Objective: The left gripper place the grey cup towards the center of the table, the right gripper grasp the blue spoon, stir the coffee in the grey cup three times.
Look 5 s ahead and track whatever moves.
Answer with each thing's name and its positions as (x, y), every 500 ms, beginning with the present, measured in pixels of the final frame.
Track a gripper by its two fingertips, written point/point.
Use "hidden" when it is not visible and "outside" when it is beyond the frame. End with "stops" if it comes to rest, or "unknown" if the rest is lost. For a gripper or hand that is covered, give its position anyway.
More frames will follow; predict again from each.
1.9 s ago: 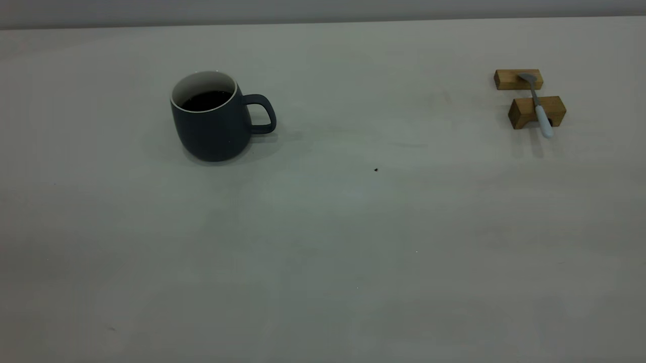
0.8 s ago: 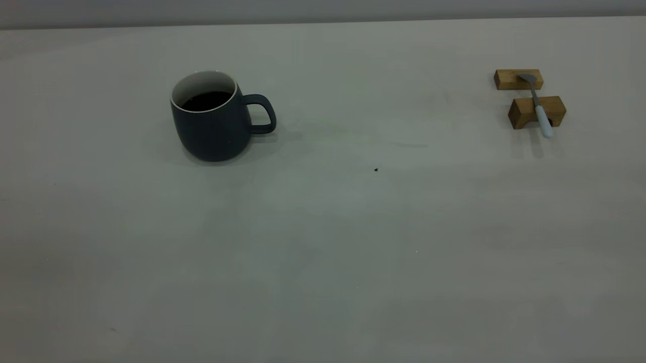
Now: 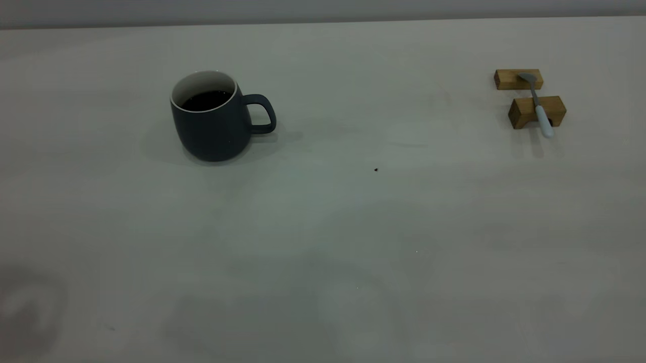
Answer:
dark grey cup of coffee: (219, 116) (219, 116) (219, 116) (237, 113) (277, 107) (320, 104) (368, 108) (383, 109) stops
robot's left gripper: outside outside/(19, 64) (114, 78)/(119, 106) (165, 86)/(162, 118) (216, 91)/(211, 124) (291, 87)/(289, 120) (337, 97)/(337, 131) (222, 61)/(228, 87) outside outside outside

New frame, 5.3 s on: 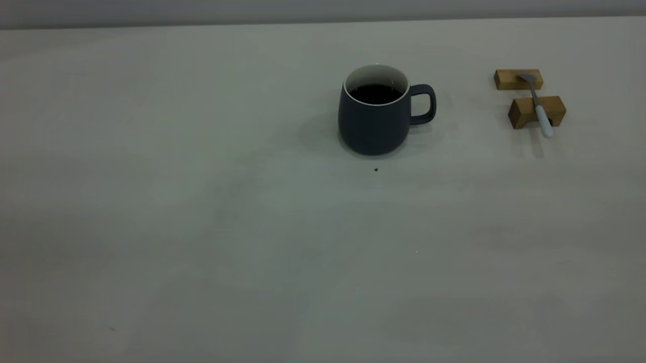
blue-handled spoon: (537, 105) (537, 105) (537, 105) (537, 105) (537, 105) (537, 105) (537, 105) (537, 105) (538, 105) (539, 105) (515, 53)
robot's right gripper: outside outside outside outside outside (599, 76)/outside (566, 87)/(611, 86) (531, 112)/(570, 108) (522, 129)/(560, 126) (528, 133)/(549, 131) (535, 70)/(543, 70)

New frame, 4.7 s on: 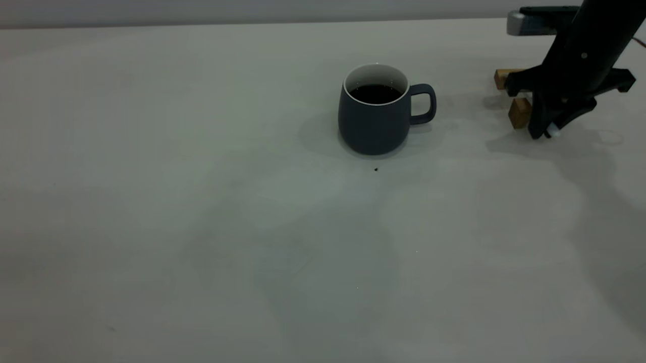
blue-handled spoon: (539, 105) (496, 16) (455, 17) (414, 18) (383, 25) (383, 53) (365, 62) (382, 68) (386, 80) (362, 71) (395, 75)
robot's right gripper: (535, 132)/(543, 131) (478, 38)/(486, 41) outside/(381, 8) outside outside (363, 17)/(362, 22) (344, 36)/(342, 42) (372, 39)/(371, 44) (381, 64)/(382, 70) (348, 42)/(346, 47) (387, 52)/(387, 58)

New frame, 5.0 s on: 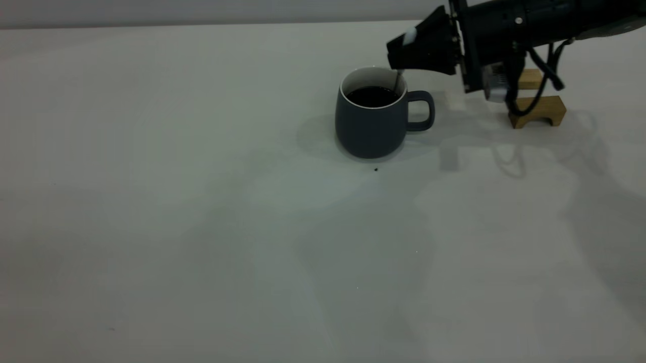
blue-handled spoon: (399, 76) (371, 87) (368, 61) (388, 76) (393, 85) (395, 96) (385, 105) (378, 111) stops
robot's right gripper: (390, 55)/(390, 62) (359, 69)/(360, 75) (354, 30)/(352, 35) (384, 59)/(385, 65) (391, 82)/(394, 88) (391, 81)/(396, 96) (386, 66)/(400, 109) outside/(422, 26) outside outside outside

